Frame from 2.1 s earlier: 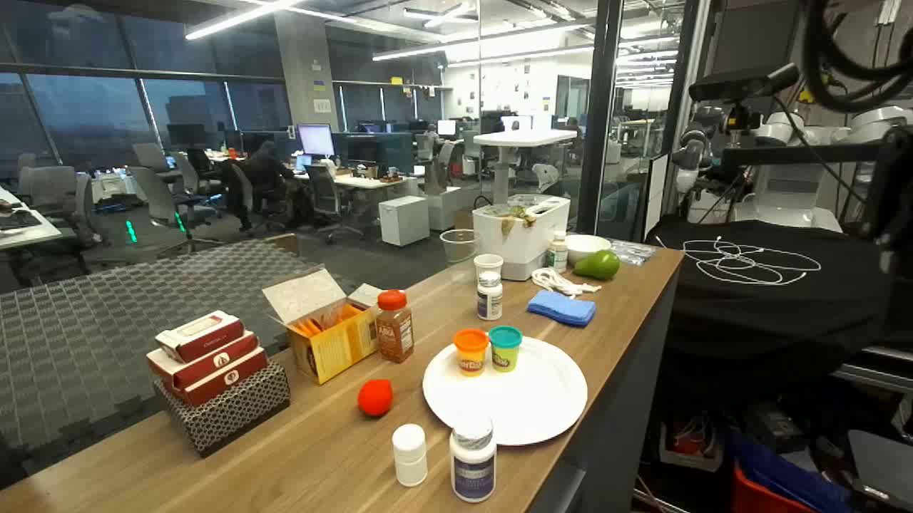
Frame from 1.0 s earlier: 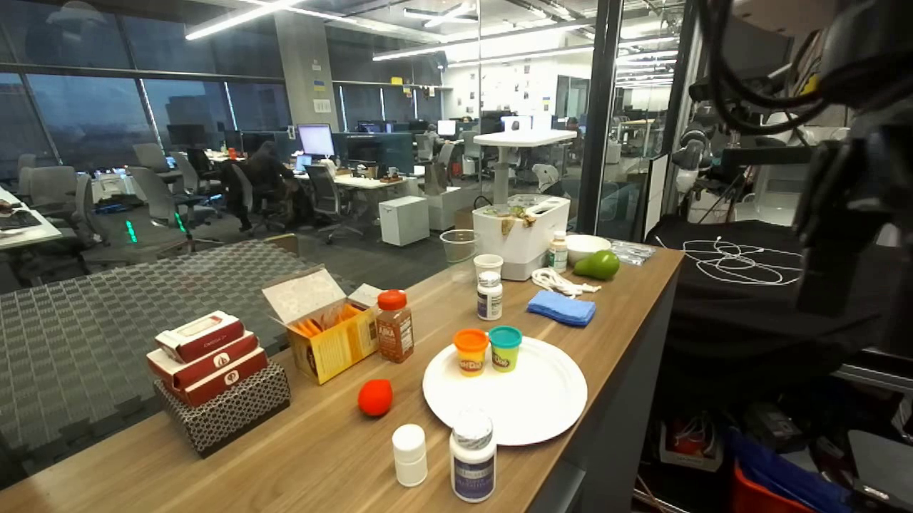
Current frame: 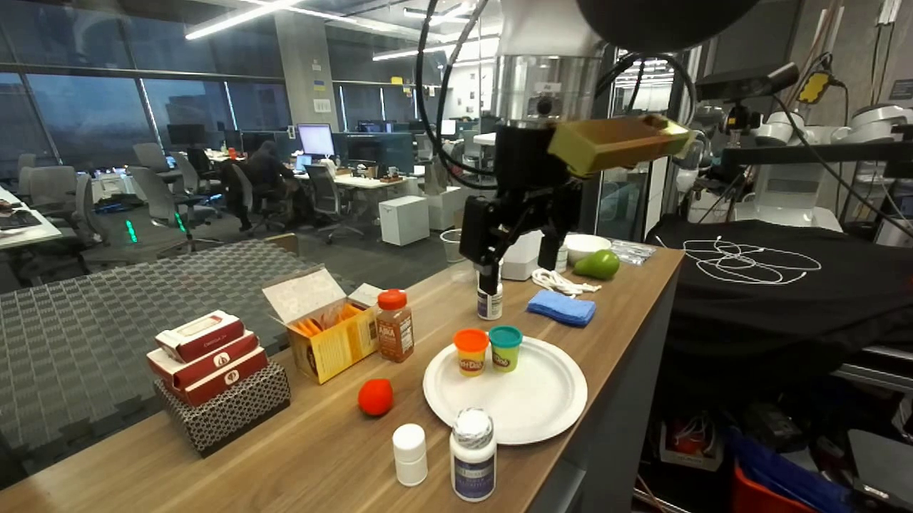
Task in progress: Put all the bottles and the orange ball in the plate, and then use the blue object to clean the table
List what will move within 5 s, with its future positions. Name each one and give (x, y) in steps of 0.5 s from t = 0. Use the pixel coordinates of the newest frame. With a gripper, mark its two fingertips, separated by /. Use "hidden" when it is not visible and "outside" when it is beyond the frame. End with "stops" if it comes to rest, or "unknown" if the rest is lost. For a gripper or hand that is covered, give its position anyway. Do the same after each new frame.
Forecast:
white pill bottle with purple label: (489, 296) (489, 296) (489, 296) (489, 296) (489, 296) (481, 296) (502, 292) (525, 287) (553, 305) (553, 350) (546, 357)
gripper: (546, 269)/(493, 291) (509, 269)/(457, 287) (508, 275)/(460, 286) (513, 271)/(468, 278) (510, 278)/(467, 285) (495, 288)/(474, 291) (503, 283)/(484, 286) (540, 275)/(519, 279) (574, 289)/(551, 295) (584, 332)/(559, 343) (568, 338)/(543, 347)

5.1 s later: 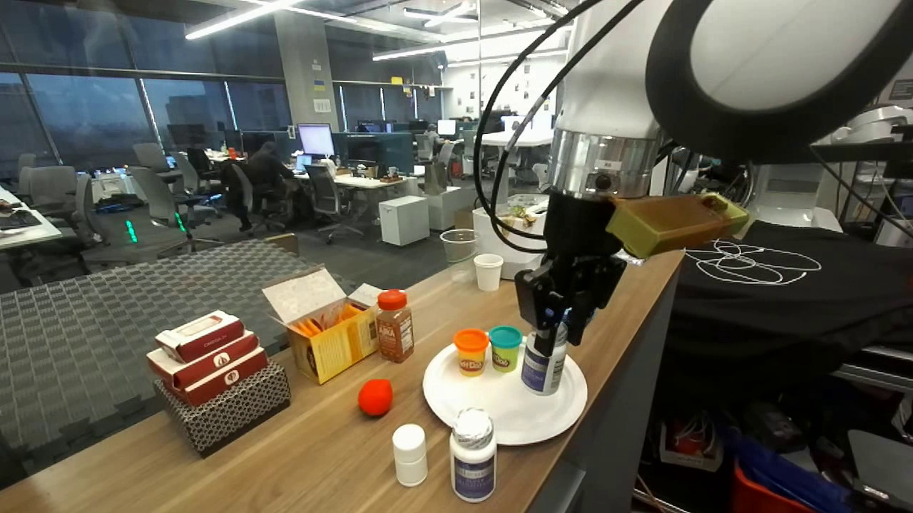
gripper: (570, 342)/(545, 352) (570, 349)/(546, 359) (557, 335)/(534, 345) (554, 347)/(532, 358) (567, 339)/(531, 356) (571, 285)/(523, 307) (532, 212)/(486, 233) (508, 242)/(466, 278) (519, 298)/(478, 354) (504, 371)/(458, 440) (500, 414)/(455, 488)

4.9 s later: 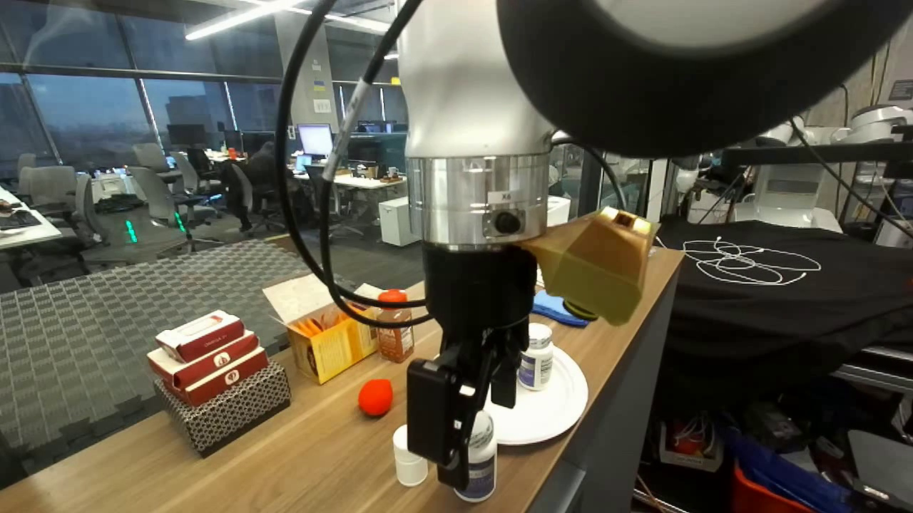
white pill bottle with purple label: (472, 456) (472, 456) (472, 456) (473, 454) (478, 419) (484, 383) (495, 360) (520, 372) (535, 387) stops
gripper: (503, 406)/(457, 480) (492, 405)/(447, 471) (489, 400)/(446, 462) (492, 416)/(459, 460) (483, 423)/(459, 449) (483, 374)/(457, 393) (510, 329)/(486, 342) (532, 351)/(510, 367) (548, 365)/(527, 381) (555, 350)/(516, 380) (530, 286)/(479, 313)

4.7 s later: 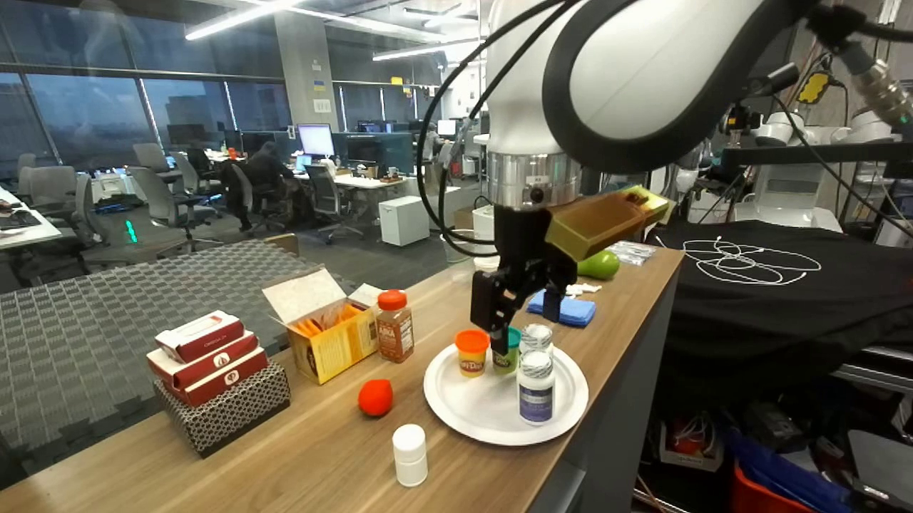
small plain white bottle: (409, 455) (409, 455) (409, 455) (409, 455) (409, 455) (410, 453) (410, 445) (416, 428) (441, 382) (468, 367) (485, 372)
gripper: (549, 321)/(502, 352) (503, 284)/(446, 317) (464, 358)/(400, 421) (446, 402)/(383, 471) (436, 419)/(374, 483) (435, 419)/(376, 476) (431, 437)/(407, 461) (425, 422)/(402, 442) (457, 372)/(436, 386) (479, 357)/(459, 367) (499, 366)/(480, 377)

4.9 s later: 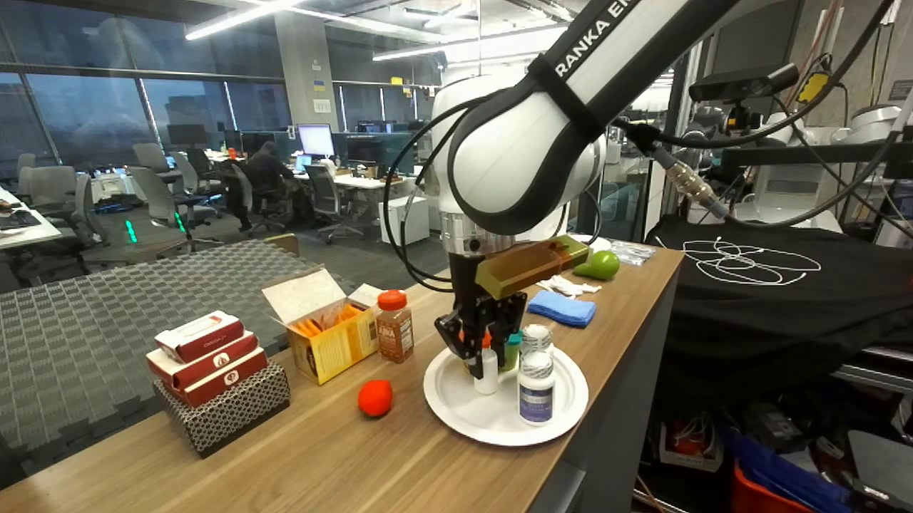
gripper: (497, 365)/(479, 376) (506, 356)/(469, 378) (493, 320)/(445, 341) (458, 285)/(407, 302) (424, 266)/(375, 281) (408, 285)/(361, 302) (405, 286)/(361, 305) (412, 274)/(369, 292) (419, 291)/(379, 313) (417, 301)/(387, 318) (411, 297)/(391, 309)

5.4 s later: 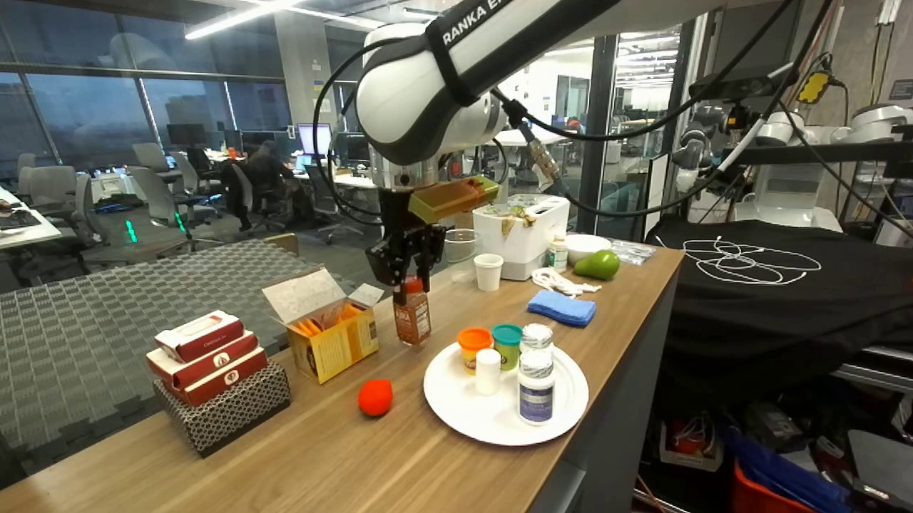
spice bottle with red cap: (411, 312) (418, 300) (454, 338) (475, 369) (483, 369) (489, 370) (489, 377) stops
gripper: (423, 291)/(402, 303) (431, 275)/(406, 286) (470, 313)/(445, 329) (490, 339)/(466, 357) (504, 342)/(480, 358) (504, 342)/(481, 358) (503, 357)/(479, 374) (509, 347)/(471, 372) (505, 309)/(457, 333) (461, 260)/(408, 282) (422, 303)/(367, 341)

